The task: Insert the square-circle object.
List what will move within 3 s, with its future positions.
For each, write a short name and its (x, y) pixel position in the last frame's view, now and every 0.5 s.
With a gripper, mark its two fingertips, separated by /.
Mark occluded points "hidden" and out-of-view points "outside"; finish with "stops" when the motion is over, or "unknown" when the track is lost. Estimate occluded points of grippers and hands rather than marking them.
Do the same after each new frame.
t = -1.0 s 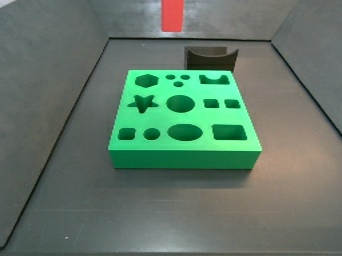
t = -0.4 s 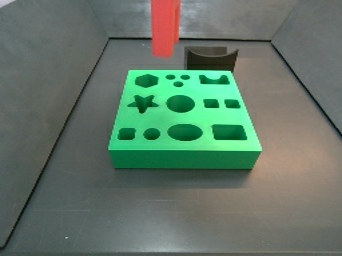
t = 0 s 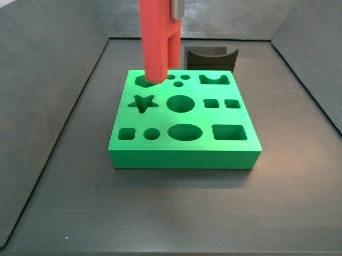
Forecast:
red square-circle peg: (160, 31) (155, 46) (150, 69) (144, 94) (141, 105) (138, 111) (135, 117)
white robot gripper: (176, 19)/(152, 17) (170, 39)/(146, 33) (160, 66)/(144, 58) (148, 95)/(143, 85) (143, 106)/(141, 96) (139, 112)/(139, 102) (135, 119)/(136, 109)

